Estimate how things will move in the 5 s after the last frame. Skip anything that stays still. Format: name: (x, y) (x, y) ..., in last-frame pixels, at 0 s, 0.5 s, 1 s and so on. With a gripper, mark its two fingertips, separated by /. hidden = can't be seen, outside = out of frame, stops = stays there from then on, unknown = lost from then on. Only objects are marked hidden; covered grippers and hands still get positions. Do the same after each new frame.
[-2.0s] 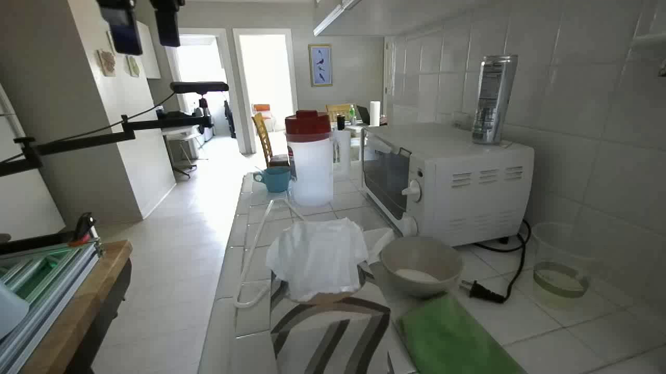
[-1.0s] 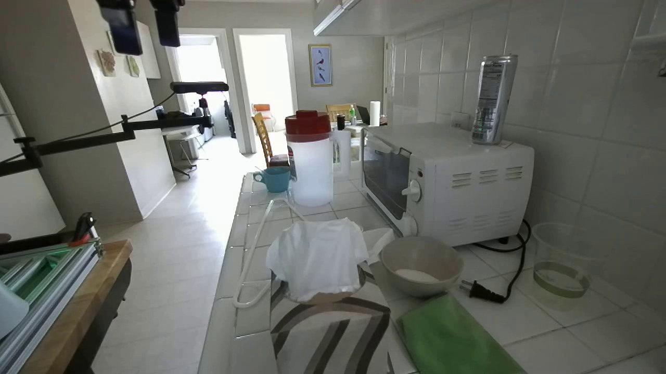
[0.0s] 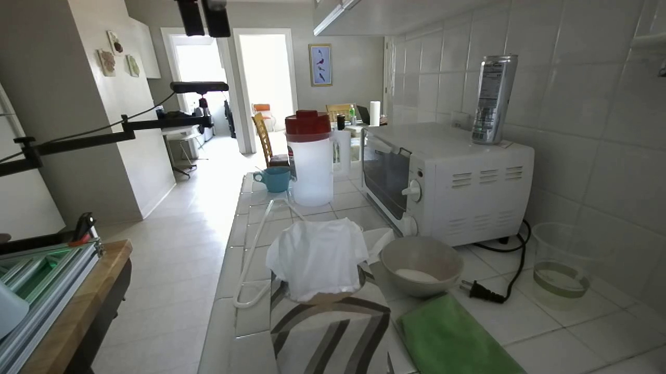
gripper: (220, 37)/(197, 37) (232, 49)/(188, 48) (241, 71)/(188, 70) (247, 75)/(193, 76) (270, 95)/(218, 103) (270, 104)/(219, 109) (266, 117)/(215, 120) (271, 161)/(223, 163) (279, 174)/(232, 175) (272, 212)/(227, 211) (278, 231)/(235, 231)

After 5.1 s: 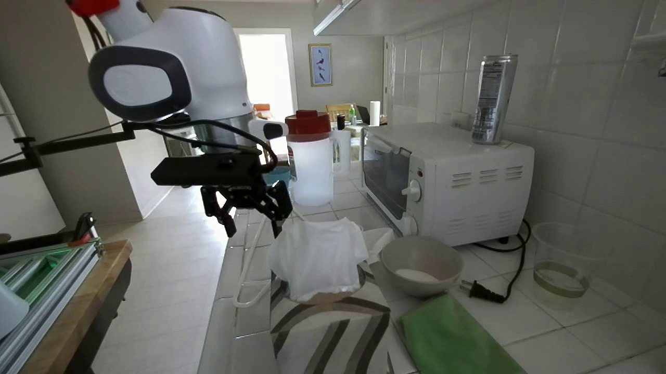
white plastic clothes hanger: (271, 245) (271, 245) (271, 245) (271, 245) (271, 245) (271, 245) (271, 245) (269, 246) (266, 247) (269, 243) (276, 228)
gripper: (278, 236)/(234, 236) (278, 235)/(234, 235) (284, 238)/(240, 238) (283, 239)/(241, 239) (298, 244)/(258, 244) (303, 255)/(262, 253) (304, 258)/(266, 256) (299, 263)/(269, 261) (285, 263)/(277, 263) (283, 263)/(279, 263) (301, 233)/(297, 233)

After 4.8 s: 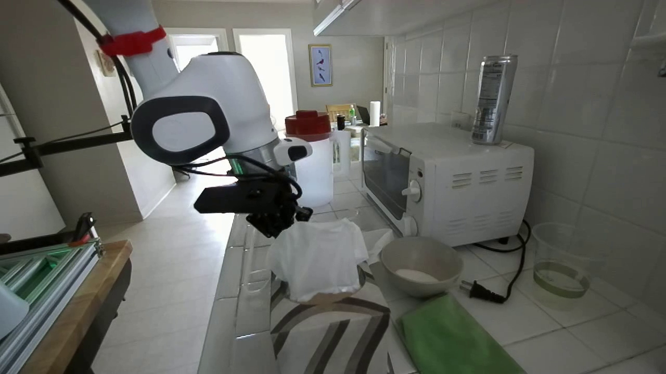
white plastic clothes hanger: (272, 239) (283, 211) (292, 179) (294, 149) (293, 123) (295, 91) (299, 72) (305, 54) (306, 43) (304, 40) (300, 40)
gripper: (294, 252)/(290, 252) (300, 217)/(296, 218) (297, 186)/(293, 187) (300, 148)/(296, 150) (300, 126)/(297, 128) (300, 84)/(296, 88) (308, 60)/(305, 64) (312, 46)/(309, 50) (313, 24)/(311, 29) (310, 27)/(308, 32) (308, 32)/(306, 37)

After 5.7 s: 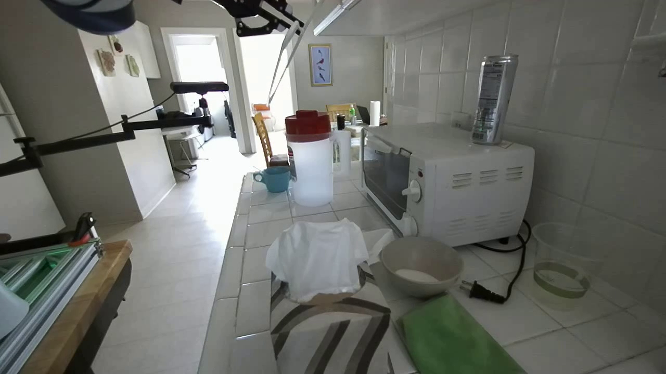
white plastic clothes hanger: (295, 41) (289, 36) (286, 30) (287, 27) (293, 28) (299, 30) (306, 34) (312, 38) (318, 45) (323, 62) (347, 67)
gripper: (302, 26)/(300, 31) (296, 15)/(294, 21) (295, 5)/(293, 10) outside/(297, 4) (307, 3)/(304, 9) (311, 6)/(308, 11) (321, 5)/(319, 11) (324, 23)/(321, 28) (326, 28)/(323, 33) (330, 26)/(317, 50) (330, 12)/(306, 59)

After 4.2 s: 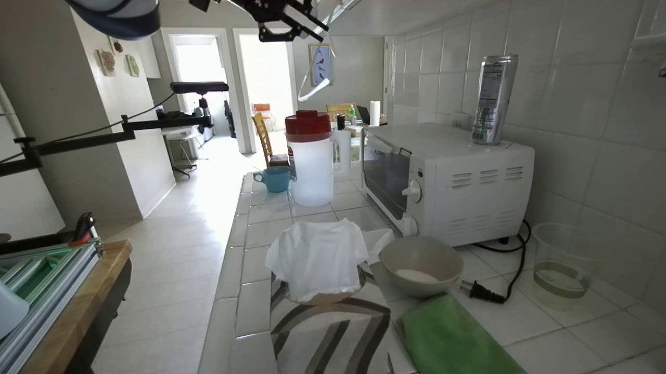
white plastic clothes hanger: (322, 50) (324, 69) (363, 64) (363, 66) (355, 68) (346, 70) (345, 70) (350, 70) (347, 70) (346, 69) (352, 69)
gripper: (327, 29)/(323, 37) (331, 20)/(313, 55) (329, 20)/(305, 65) (322, 82)/(292, 110) (311, 98)/(279, 115) (309, 99)/(276, 115) (302, 122)/(273, 133) (282, 142)/(261, 145) (271, 166)/(261, 160) (251, 210)/(255, 194) (246, 234)/(260, 212)

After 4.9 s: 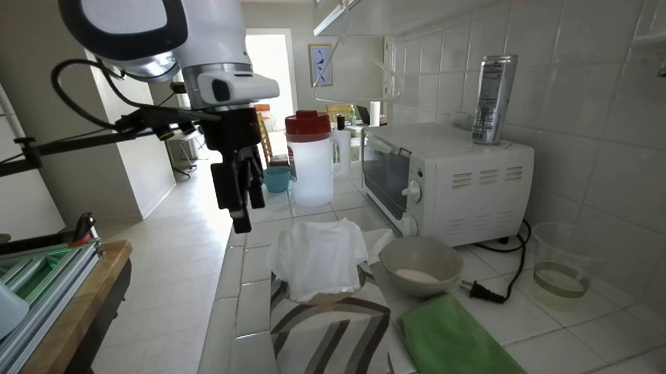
small glass jar with black lid: hidden hidden hidden hidden hidden hidden hidden hidden (307, 223) (304, 199) (302, 201)
gripper: (246, 231)/(259, 209) (257, 246)/(271, 221) (266, 267)/(277, 237) (276, 272)/(284, 241) (281, 275)/(288, 243) (285, 279)/(291, 249) (291, 275)/(295, 253) (293, 270)/(296, 249) (309, 228)/(305, 214) (310, 190)/(301, 182) (305, 200)/(295, 193)

